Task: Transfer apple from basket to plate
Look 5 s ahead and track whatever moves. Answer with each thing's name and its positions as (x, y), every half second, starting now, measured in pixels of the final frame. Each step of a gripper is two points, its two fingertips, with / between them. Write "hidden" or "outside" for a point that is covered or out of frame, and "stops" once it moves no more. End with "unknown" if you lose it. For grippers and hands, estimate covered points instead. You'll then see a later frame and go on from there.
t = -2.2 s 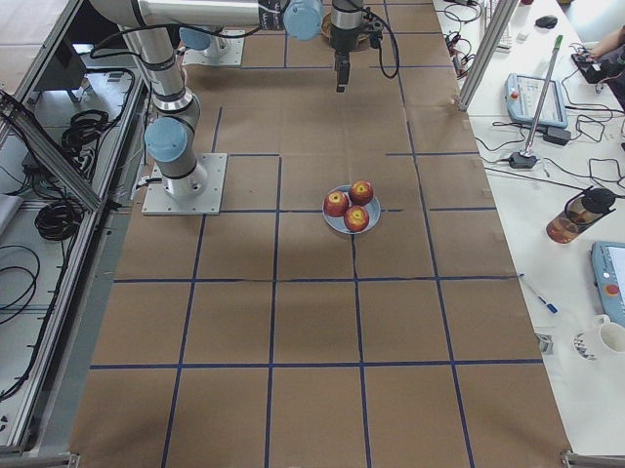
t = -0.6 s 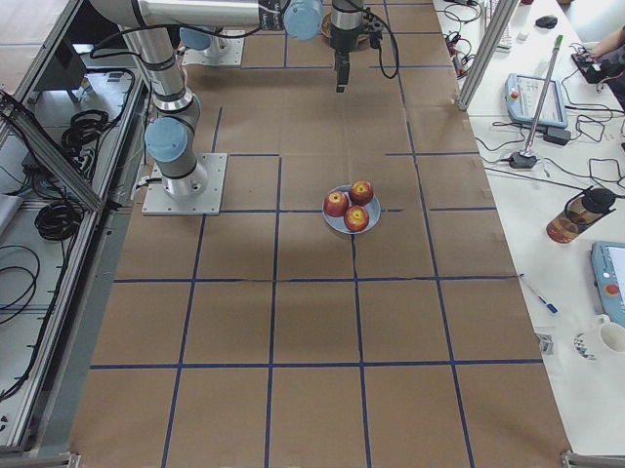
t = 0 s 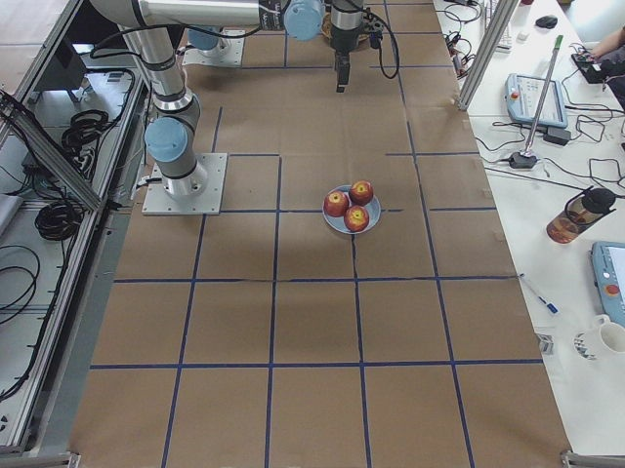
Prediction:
robot's left gripper: outside/(329, 11) (347, 11)/(342, 22) (350, 24)/(346, 35) (349, 26)/(346, 35) (351, 24)/(350, 32) (349, 50)/(350, 59) (349, 88)/(351, 99) (350, 96)/(351, 108) (354, 77)/(357, 93) (351, 14)/(351, 29) outside

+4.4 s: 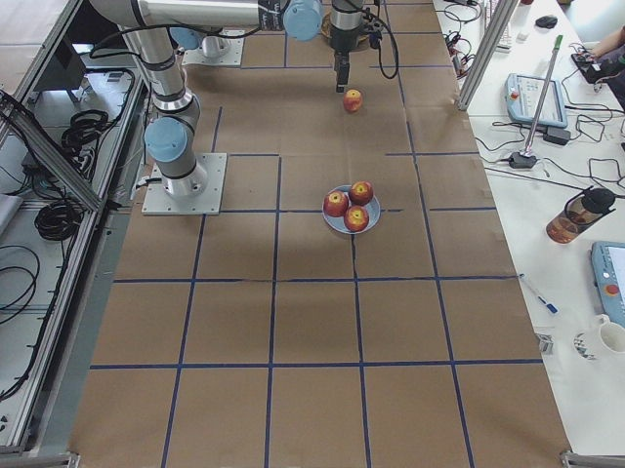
red-yellow apple: (353, 100) (353, 100) (353, 100) (353, 100) (353, 100) (353, 100) (353, 100) (353, 100) (361, 102) (370, 104) (372, 120)
robot's left gripper: (354, 27)/(355, 43) outside outside outside outside stops
robot's right gripper: (338, 71)/(340, 91) (344, 70)/(343, 90) (355, 65)/(352, 82) (357, 69)/(352, 85) (357, 86)/(352, 101) (354, 96)/(348, 110) (354, 98)/(348, 112) (355, 100)/(350, 111) (360, 98)/(356, 107) (369, 93)/(366, 103) (379, 117)/(379, 128)

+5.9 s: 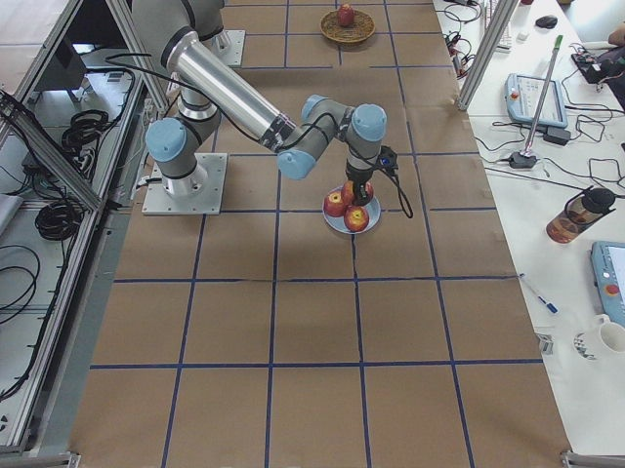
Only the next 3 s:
robot's right gripper: (351, 188)/(356, 203) (351, 190)/(355, 204) (354, 188)/(358, 202) (356, 188)/(360, 205) (361, 170)/(369, 193) (367, 123)/(373, 145) (349, 82)/(351, 101)

